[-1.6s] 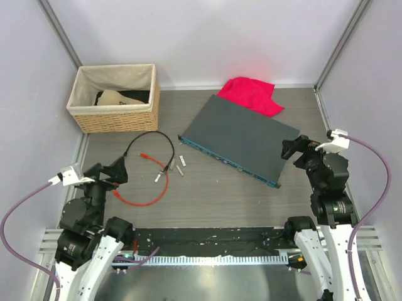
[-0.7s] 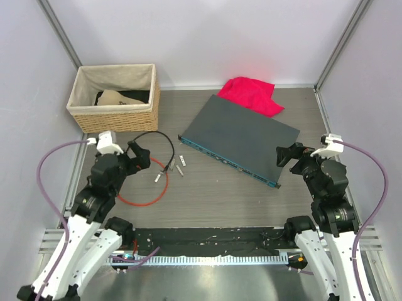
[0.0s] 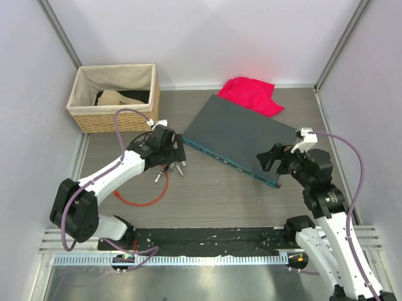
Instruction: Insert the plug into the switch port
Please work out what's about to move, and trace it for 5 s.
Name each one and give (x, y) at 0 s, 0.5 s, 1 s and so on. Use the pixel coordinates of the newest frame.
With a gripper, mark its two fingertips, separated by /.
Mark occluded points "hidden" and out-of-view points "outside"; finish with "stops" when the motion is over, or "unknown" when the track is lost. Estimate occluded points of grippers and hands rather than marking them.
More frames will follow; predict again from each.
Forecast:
small silver transceiver plug: (180, 171) (180, 171) (180, 171) (180, 171) (184, 174) (203, 167) (212, 183) stops
robot's left gripper: (163, 161)/(184, 157) (153, 157)/(175, 153) (136, 156)/(160, 155) (135, 157)/(159, 157) (143, 160)/(166, 163) (173, 162)/(188, 180) (199, 164)/(203, 188) (207, 179)/(207, 191) (206, 179)/(206, 188) stops
robot's right gripper: (258, 155)/(277, 154) (215, 171)/(228, 164) (186, 183)/(192, 177) (182, 175)/(185, 172) (187, 178)/(188, 177) (209, 170)/(209, 170) (216, 185)/(216, 184) (216, 189)/(216, 189) (216, 188)/(216, 187) stops

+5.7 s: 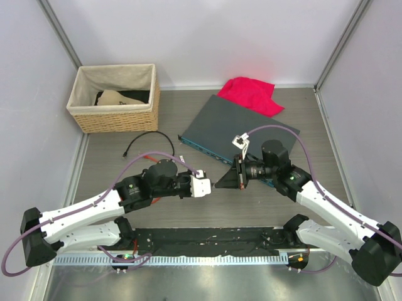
robot's left gripper: (206, 181)/(206, 185) (205, 180)/(207, 183) (207, 176)/(210, 178) (205, 175)/(207, 176) (208, 173)/(210, 175) (207, 172)/(209, 174) (199, 167)/(201, 168) stops
robot's right gripper: (217, 184)/(217, 184) (219, 167)/(230, 163) (245, 134)/(267, 134) (269, 114)/(288, 117) (259, 118)/(275, 120) (260, 125)/(276, 127) (261, 129)/(278, 130) stops

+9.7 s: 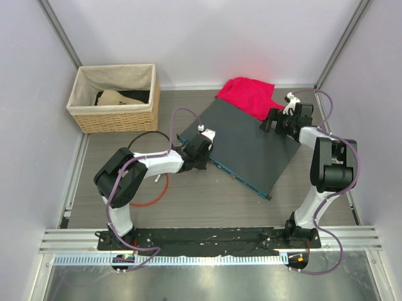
small silver transceiver plug: hidden hidden hidden hidden hidden (183, 161) (183, 161) (183, 161) (184, 163) (190, 170) (200, 182)
robot's left gripper: (202, 162)/(204, 163) (203, 161)/(205, 161) (203, 160)/(206, 161) (188, 157)/(199, 159) (169, 159)/(187, 161) (157, 151)/(179, 155) (135, 149)/(160, 153) (123, 147)/(149, 148) (129, 147)/(154, 148) (153, 150)/(173, 160) (183, 168)/(189, 191)
robot's right gripper: (260, 127)/(276, 129) (260, 127)/(276, 129) (260, 128)/(276, 129) (260, 128)/(277, 129) (261, 128)/(278, 129) (228, 133)/(246, 127) (190, 170)/(202, 161) (183, 168)/(193, 161) (185, 164)/(186, 164) (194, 173)/(195, 172) (205, 184)/(205, 182)

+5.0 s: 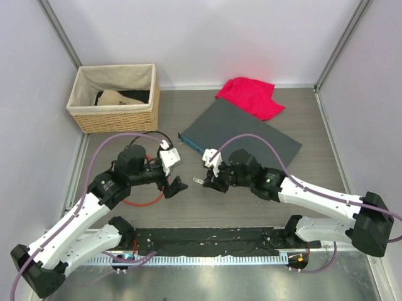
small silver transceiver plug: (199, 181) (204, 190) (203, 189) (202, 189) (201, 179) (201, 173) hidden hidden hidden hidden hidden
robot's left gripper: (180, 165)/(188, 186) (194, 178)/(195, 198) (196, 183)/(197, 195) (197, 188)/(198, 190) (197, 180)/(198, 183) (194, 175)/(196, 177) (198, 174)/(200, 176) (205, 171)/(207, 172) (208, 168)/(210, 169) stops
robot's right gripper: (204, 183)/(204, 181) (207, 190)/(207, 189) (207, 191)/(207, 189) (207, 189)/(207, 188) (208, 183)/(217, 166) (241, 134)/(261, 132) (261, 125)/(279, 129) (262, 121)/(279, 125) (261, 119)/(276, 123) stops

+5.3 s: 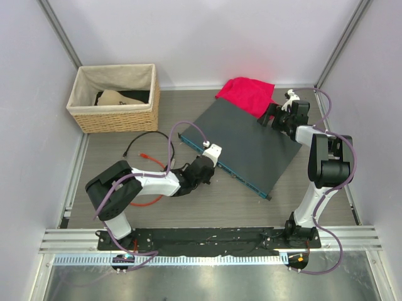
robot's left gripper: (208, 168)/(210, 170) (208, 167)/(210, 169) (208, 168)/(210, 169) (209, 170)/(211, 171) (209, 169)/(211, 171) (209, 168)/(211, 169) (210, 168)/(212, 169) (211, 165)/(213, 167) (212, 165)/(214, 166) (210, 160)/(219, 165) (206, 157)/(217, 162)

